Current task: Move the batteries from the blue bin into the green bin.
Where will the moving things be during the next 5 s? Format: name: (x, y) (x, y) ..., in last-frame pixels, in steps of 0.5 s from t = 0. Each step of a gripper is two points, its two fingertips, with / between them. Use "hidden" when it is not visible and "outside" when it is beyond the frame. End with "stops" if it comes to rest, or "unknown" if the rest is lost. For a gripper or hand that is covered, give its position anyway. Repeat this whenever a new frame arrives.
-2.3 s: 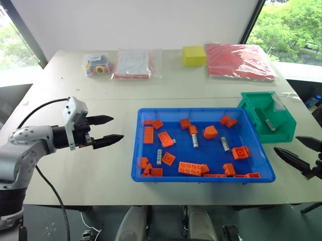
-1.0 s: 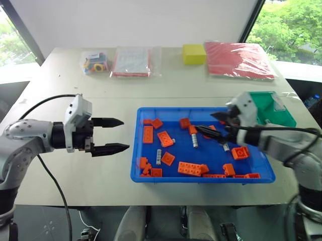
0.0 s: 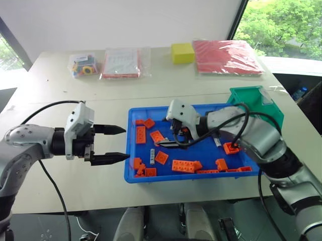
grey battery: (152, 157) (153, 157) (153, 157) (153, 157) (153, 157) (159, 149) (174, 133) (190, 116) hidden hidden hidden
long orange brick: (158, 138) (158, 138) (159, 137) (160, 135) stops
left gripper: (126, 131)/(130, 156) (124, 132)/(129, 157) (124, 132)/(128, 157) (125, 130)/(129, 156) (125, 127)/(129, 153) (126, 125)/(130, 151) (127, 126)/(131, 151) (129, 126)/(132, 152) (129, 125)/(132, 151) (129, 123)/(133, 149) (129, 122)/(133, 147)
right gripper: (162, 120)/(155, 143) (151, 137)/(150, 161) (147, 146)/(148, 169) (150, 144)/(150, 166) (151, 143)/(151, 165) (159, 137)/(157, 158) (176, 123)/(171, 140) (193, 109)/(186, 123) (211, 102)/(201, 115) (195, 109)/(186, 126) (179, 116)/(172, 137)

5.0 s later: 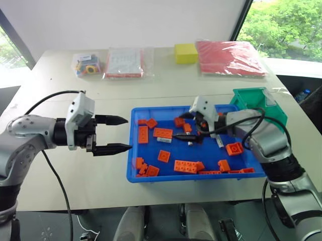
grey battery: (164, 140) (164, 140) (162, 140) (182, 118) (230, 87) (253, 118) (260, 124) stops
grey battery: (189, 139) hidden hidden hidden (191, 140) (188, 139) (191, 140) (218, 124) (244, 109) (271, 101) (268, 108)
long orange brick: (163, 133) (162, 133) (159, 133) (159, 130) stops
left gripper: (129, 122)/(133, 147) (127, 122)/(131, 148) (127, 120)/(131, 146) (127, 119)/(132, 145) (128, 120)/(133, 146) (132, 118)/(136, 144) (132, 118)/(137, 144) (133, 118)/(138, 143) (134, 118)/(139, 143) stops
right gripper: (179, 116)/(172, 137) (172, 133)/(165, 151) (167, 135)/(162, 147) (185, 115)/(182, 122) (233, 87)/(230, 91) (269, 98)/(252, 107) (200, 125)/(188, 133) (223, 114)/(214, 121) (247, 104)/(240, 110) (272, 100)/(268, 104) (252, 114)/(245, 120)

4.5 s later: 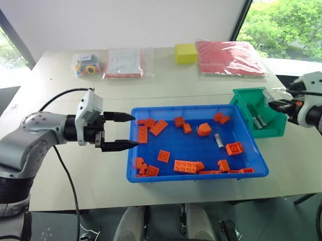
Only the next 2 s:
grey battery: (271, 101) (268, 108) (264, 115) (263, 119) (265, 121)
grey battery: (219, 141) (219, 141) (220, 141) (225, 131) (256, 102)
hollow square orange brick: (233, 149) (235, 153) (237, 157) (239, 159) (241, 160)
right gripper: (272, 100)/(268, 104) (252, 114)/(245, 120) (233, 127)/(222, 136) (226, 128)/(217, 135) (258, 102)/(253, 105)

